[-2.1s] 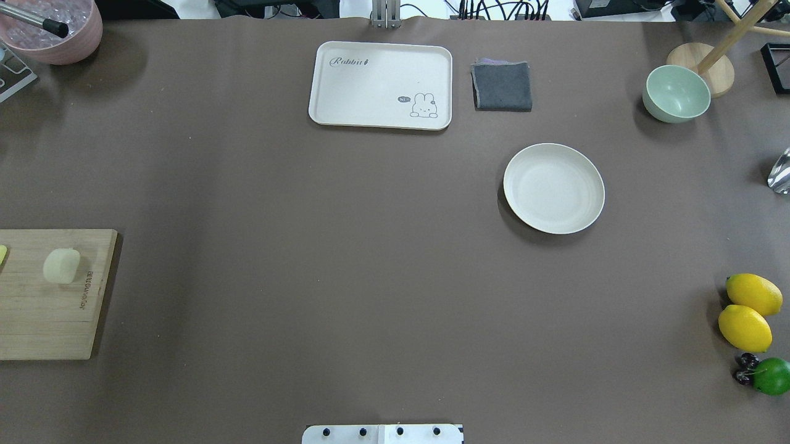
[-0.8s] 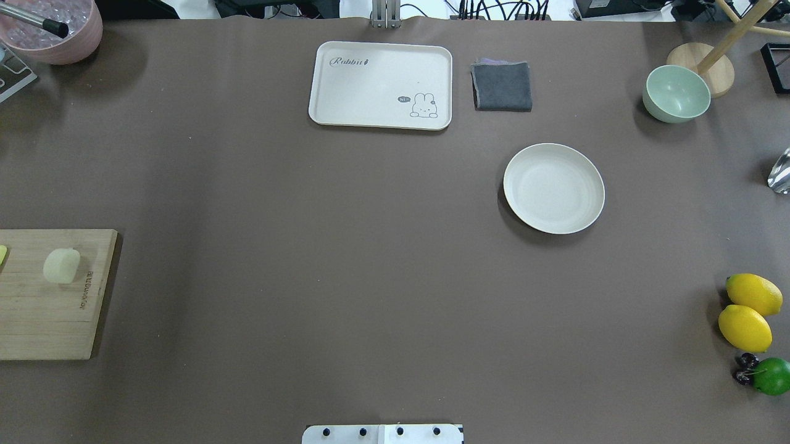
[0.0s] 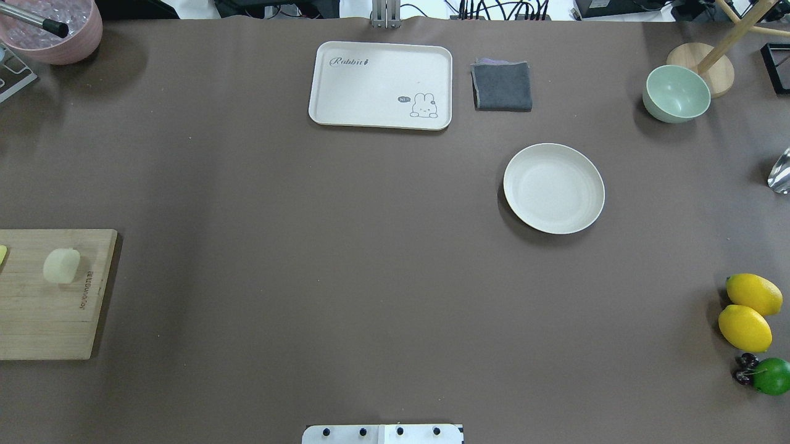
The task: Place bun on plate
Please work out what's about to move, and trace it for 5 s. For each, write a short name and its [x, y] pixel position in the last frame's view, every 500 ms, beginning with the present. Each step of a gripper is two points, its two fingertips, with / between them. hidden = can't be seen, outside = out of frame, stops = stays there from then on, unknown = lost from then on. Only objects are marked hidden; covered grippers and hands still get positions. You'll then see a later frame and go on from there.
round white plate: [554, 189] [554, 189] [554, 189] [554, 189] [554, 189] [554, 189] [554, 189] [551, 187] [546, 185] [514, 169] [459, 195]
robot's left gripper: outside outside outside outside outside outside outside outside outside outside outside/[5, 160]
robot's right gripper: outside outside outside [770, 144]/outside [654, 161]/[697, 163] [592, 197]/[633, 200] [579, 207]/[619, 211] [590, 207]/[598, 208] [594, 192]/[596, 192] [562, 173]/[564, 173] [490, 214]/[492, 214]

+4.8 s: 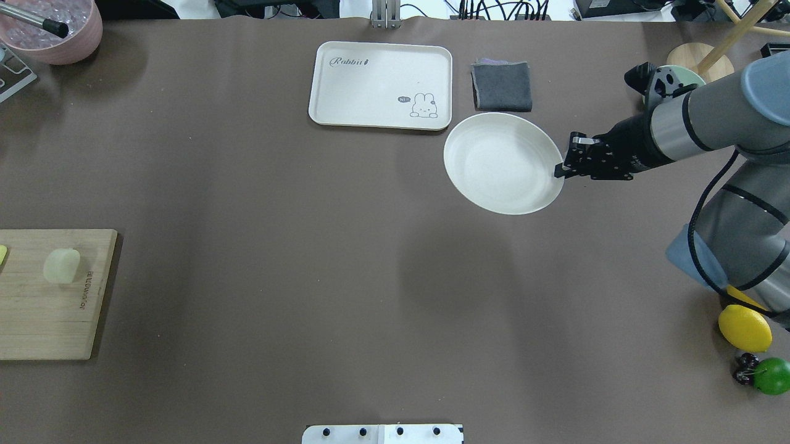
round white plate: [504, 163] [412, 230] [390, 250] [377, 233] [374, 227] stops
robot's left gripper: outside outside/[36, 175] outside/[46, 195] outside/[39, 212] [6, 234]/[52, 238] [21, 252]/[67, 257] [21, 254]/[67, 259] [26, 257]/[71, 262] [34, 260]/[69, 264] [47, 265]/[77, 269] [57, 266]/[75, 269]
robot's right gripper: [521, 191]/[523, 192] [465, 241]/[467, 241] [434, 257]/[436, 257] [426, 241]/[428, 241] [424, 234]/[426, 234] [425, 229]/[427, 230] [412, 223]/[436, 231] [407, 202]/[448, 217] [435, 166]/[478, 187] [486, 124]/[531, 149] [553, 93]/[604, 114]

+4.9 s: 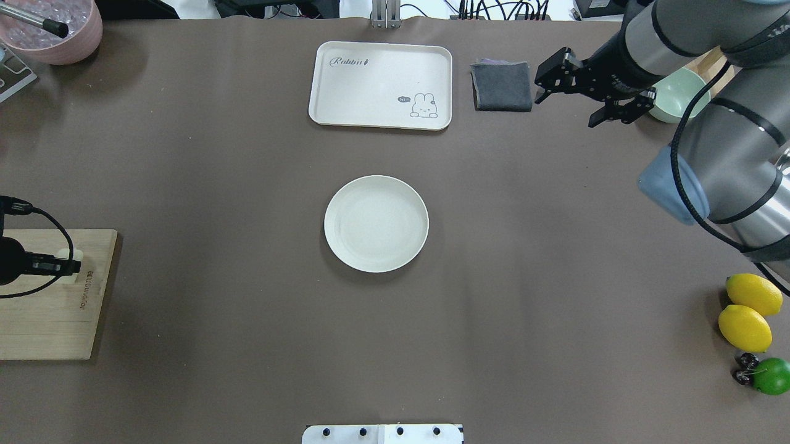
pale steamed bun: [68, 265] [78, 260] [88, 242] [180, 193] [288, 212] [343, 224] hidden hidden [379, 232] stops
robot's left gripper: [56, 266]/[75, 269] [64, 260]/[77, 263] [90, 228]/[101, 229] [169, 189]/[182, 188] [286, 207]/[300, 205] [357, 230]/[370, 228] [373, 232]/[388, 230] [368, 232]/[389, 229] [350, 213]/[397, 209] [223, 121]/[272, 125] [99, 86]/[152, 90]
robot's right gripper: [541, 99]/[591, 121] [662, 75]/[720, 90] outside outside outside outside outside outside stops

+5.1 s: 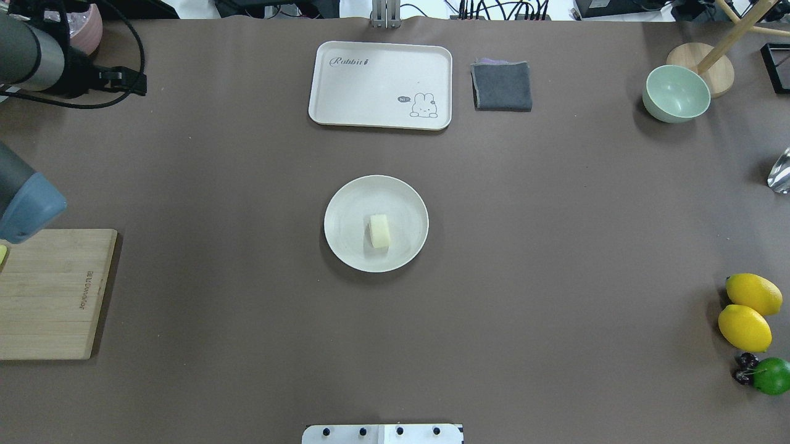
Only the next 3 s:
robot's left gripper: [84, 87]/[137, 90] outside outside outside outside stops

